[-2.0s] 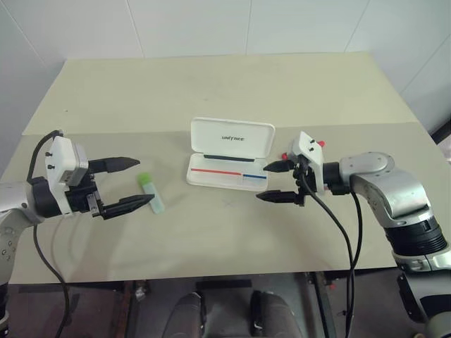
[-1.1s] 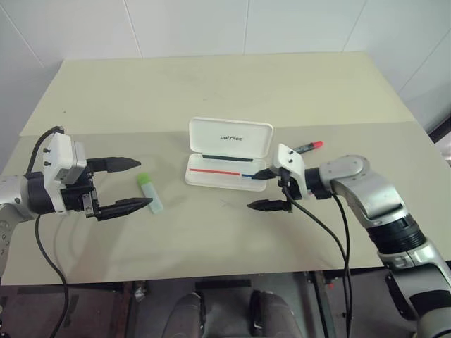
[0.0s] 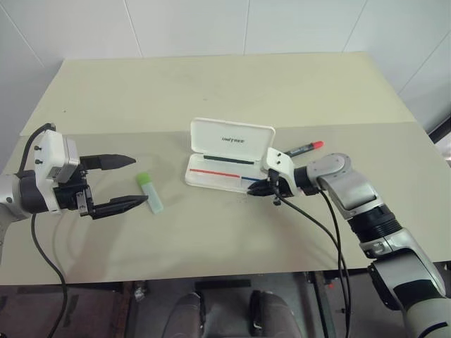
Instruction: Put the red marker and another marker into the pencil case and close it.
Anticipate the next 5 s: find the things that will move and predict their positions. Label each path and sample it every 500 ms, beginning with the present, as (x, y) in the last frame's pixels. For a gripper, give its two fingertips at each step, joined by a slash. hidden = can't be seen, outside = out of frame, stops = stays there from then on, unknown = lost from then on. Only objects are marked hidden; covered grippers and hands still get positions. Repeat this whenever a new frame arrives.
white pencil case: (230, 155) (227, 160) (215, 177) (212, 184) (214, 187) (214, 187) (208, 187) (208, 187) (207, 187) (203, 188) (199, 189)
red-capped marker: (301, 151) (301, 151) (301, 151) (301, 151) (301, 151) (301, 151) (296, 149) (293, 149) (292, 149) (289, 149) (285, 149)
green-capped highlighter: (150, 193) (150, 193) (150, 193) (150, 193) (150, 193) (150, 193) (145, 196) (144, 196) (144, 196) (140, 198) (135, 200)
small dark eraser: hidden hidden hidden hidden hidden hidden (308, 184) (307, 183) (306, 183) (302, 182) (297, 181)
left gripper: (136, 161)/(149, 197) (137, 174)/(148, 210) (140, 181)/(150, 218) (144, 184)/(152, 223) (144, 184)/(153, 223) (148, 184)/(156, 223) (152, 184)/(160, 222) (151, 184)/(159, 222) (150, 184)/(158, 222) stops
right gripper: (248, 187)/(247, 193) (247, 192)/(245, 197) (244, 208)/(243, 213) (242, 214)/(242, 218) (244, 213)/(247, 228) (256, 183)/(257, 212) (284, 140)/(280, 166) (287, 143)/(285, 168) (285, 143)/(284, 166) (281, 142)/(279, 165) (277, 142)/(273, 164)

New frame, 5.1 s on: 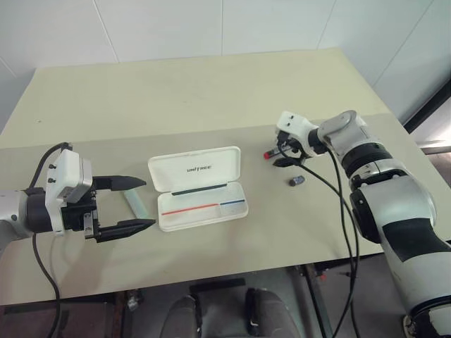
red-capped marker: (284, 149) (287, 153) (288, 155) (289, 155) (291, 154) (274, 159) (244, 176) (214, 192) (210, 195) (207, 199) (207, 199)
left gripper: (147, 183)/(156, 221) (148, 181)/(157, 220) (147, 180)/(156, 218) (144, 178)/(154, 216) (142, 177)/(152, 215) (134, 176)/(145, 213) (132, 179)/(142, 216) (130, 182)/(139, 220) (132, 183)/(142, 221) (134, 185)/(145, 222) (134, 197)/(149, 229)
right gripper: (276, 142)/(272, 164) (278, 145)/(270, 165) (284, 147)/(276, 164) (282, 148)/(276, 161) (279, 149)/(277, 158) (261, 154)/(260, 163) (231, 171)/(231, 181) (201, 187)/(202, 199) (201, 182)/(204, 196) (203, 175)/(208, 192) (210, 172)/(215, 190)

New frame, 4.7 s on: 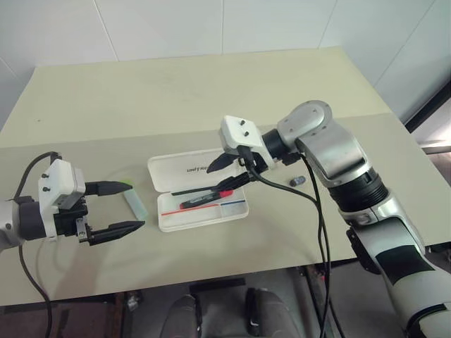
green-capped highlighter: (134, 200) (135, 199) (135, 199) (135, 199) (135, 198) (129, 190) (112, 176) (82, 149) (119, 155) (155, 162) (173, 197)
left gripper: (133, 187)/(145, 223) (135, 205)/(152, 233) (137, 223)/(159, 243) (119, 204)/(152, 211) (116, 201)/(151, 203) (117, 197)/(145, 197) (102, 184)/(123, 183) (73, 161)/(89, 158) (109, 160)/(123, 167) (146, 159)/(156, 176) (168, 190)/(172, 207)
right gripper: (206, 172)/(211, 189) (213, 172)/(218, 190) (220, 173)/(226, 190) (225, 174)/(230, 192) (227, 175)/(233, 193) (229, 174)/(234, 192) (229, 172)/(235, 190) (233, 170)/(237, 188) (242, 174)/(247, 193) (252, 178)/(256, 199) (251, 184)/(254, 206)

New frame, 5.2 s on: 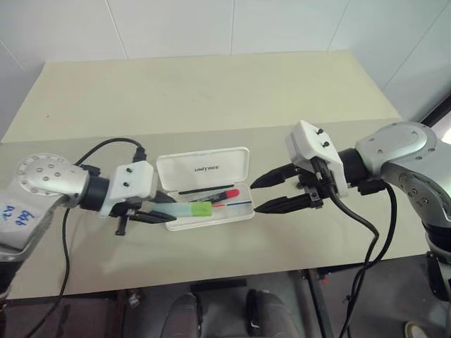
white pencil case: (205, 189) (205, 189) (205, 189) (205, 189) (205, 189) (204, 189) (201, 189) (199, 189) stops
green-capped highlighter: (180, 209) (195, 211) (194, 213) (192, 215) (191, 216) (190, 216) (188, 217) stops
small dark eraser: (304, 184) (304, 184) (304, 184) (304, 184) (304, 184) (303, 183) (300, 182) (297, 181) (292, 184) (251, 195) (231, 206)
left gripper: (177, 202)/(177, 218) (192, 204)/(193, 220) (187, 206)/(192, 221) (185, 205)/(192, 222) (194, 195)/(200, 224) (195, 184)/(203, 219) (178, 168)/(189, 204) (161, 155)/(175, 192) (135, 168)/(150, 201) (126, 170)/(141, 204) (137, 168)/(149, 203)
right gripper: (250, 187)/(254, 210) (249, 189)/(252, 212) (250, 188)/(254, 210) (251, 186)/(255, 208) (252, 184)/(255, 206) (258, 180)/(262, 200) (280, 178)/(284, 195) (297, 175)/(300, 192) (295, 181)/(295, 188) (254, 190)/(256, 200) (235, 200)/(235, 210)

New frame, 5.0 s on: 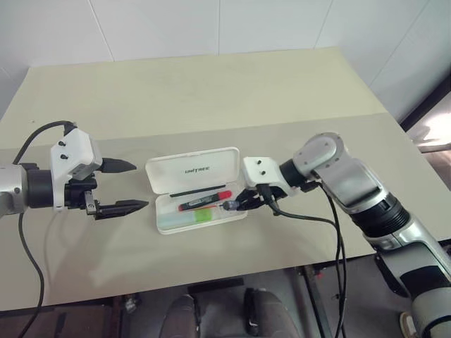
white pencil case: (197, 190) (197, 190) (197, 190) (197, 190) (197, 190) (197, 192) (198, 196) (208, 203) (220, 205) stops
green-capped highlighter: (185, 219) (185, 219) (185, 219) (185, 219) (185, 219) (185, 219) (185, 219) (193, 217) (206, 217) hidden hidden
small dark eraser: (231, 206) (229, 207) (229, 212) (229, 213) (230, 213) (230, 213) (230, 213) (236, 213) (247, 212) hidden hidden
left gripper: (137, 168)/(149, 203) (143, 170)/(154, 206) (144, 168)/(155, 204) (129, 138)/(138, 154) (143, 129)/(146, 134) (166, 143)/(168, 146) (183, 161)/(184, 164) (197, 179)/(198, 182) (215, 190)/(216, 193) (223, 205)/(224, 209) (199, 181)/(200, 184)
right gripper: (235, 200)/(235, 210) (231, 198)/(233, 210) (228, 196)/(233, 212) (233, 180)/(235, 199) (237, 170)/(238, 191) (241, 168)/(241, 189) (246, 168)/(246, 189) (250, 171)/(251, 192) (251, 172)/(252, 194) (251, 172)/(252, 194) (256, 168)/(255, 187)

